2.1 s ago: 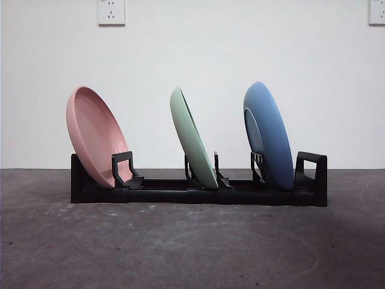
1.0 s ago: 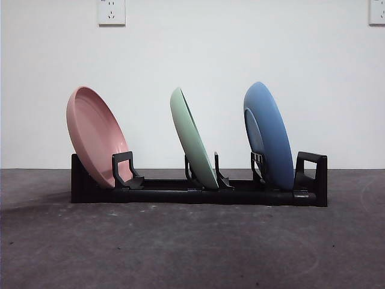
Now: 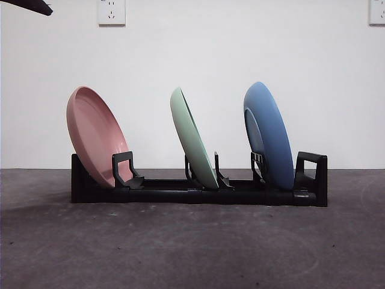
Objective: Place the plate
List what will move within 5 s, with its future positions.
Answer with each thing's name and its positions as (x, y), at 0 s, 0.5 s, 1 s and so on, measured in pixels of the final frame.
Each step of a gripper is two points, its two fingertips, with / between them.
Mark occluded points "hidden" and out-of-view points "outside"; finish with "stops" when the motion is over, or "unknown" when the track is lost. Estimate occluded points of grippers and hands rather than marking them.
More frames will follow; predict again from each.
blue plate: (269, 136) (269, 136) (269, 136) (269, 137) (274, 108) (293, 53) (285, 61) (245, 177) (232, 235) (231, 239) (231, 239)
left gripper: (51, 13)/(90, 0) (29, 1)/(69, 0) outside outside outside outside outside outside outside (0, 33)/(12, 9) (2, 51)/(46, 29)
right gripper: outside (276, 1)/(305, 31) (247, 47)/(274, 81) (247, 86)/(260, 95) (254, 57)/(259, 59) (263, 13)/(268, 15) (211, 33)/(221, 30) (190, 174)/(198, 165) (152, 207)/(196, 186) (208, 71)/(256, 77) outside

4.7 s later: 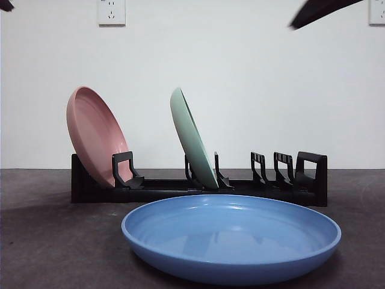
pink plate: (99, 137) (99, 137) (99, 137) (99, 137) (99, 137) (97, 132) (95, 114) (87, 69) (104, 23) (132, 10) (148, 55)
left gripper: (0, 33)/(12, 9) (4, 62)/(67, 42) (38, 78)/(91, 88) (59, 86)/(91, 102) (68, 100)/(83, 110) (75, 95)/(84, 103) (80, 71)/(86, 81) (70, 27)/(76, 36) (60, 2)/(66, 10) outside (101, 65)/(108, 61)

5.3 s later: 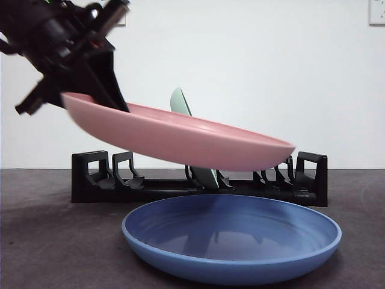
pink plate: (177, 132) (218, 162) (230, 187) (231, 215) (232, 228) stops
left gripper: (122, 117)/(129, 113) (147, 145)/(156, 139) (158, 169)/(166, 164) (148, 182)/(177, 167) (121, 155)/(190, 111) (75, 69)/(140, 32) (34, 3)/(96, 0) outside outside outside outside
right gripper: outside outside outside outside outside outside outside (215, 11)/(244, 47) (179, 44)/(209, 82) (158, 76)/(186, 102) (168, 86)/(179, 93)

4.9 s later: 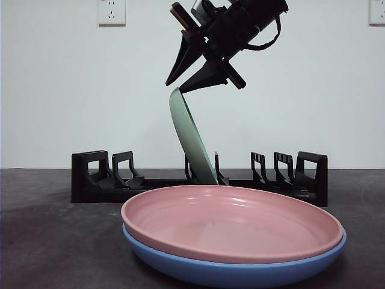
green plate: (193, 138) (193, 139) (199, 109) (209, 59) (246, 13) (268, 4) (270, 37) (254, 124) (238, 186) (235, 211) (234, 219)
right gripper: (167, 85)/(179, 93) (173, 90)/(177, 93) (176, 59)/(180, 61) (183, 6)/(188, 8) outside outside outside (185, 88)/(195, 81) (166, 179)/(177, 168) (159, 162)/(204, 146) (253, 94)/(311, 87)

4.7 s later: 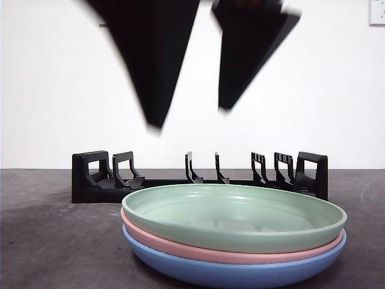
right gripper: (155, 128)/(226, 110) (336, 65)/(384, 67) outside outside outside outside outside outside outside outside outside

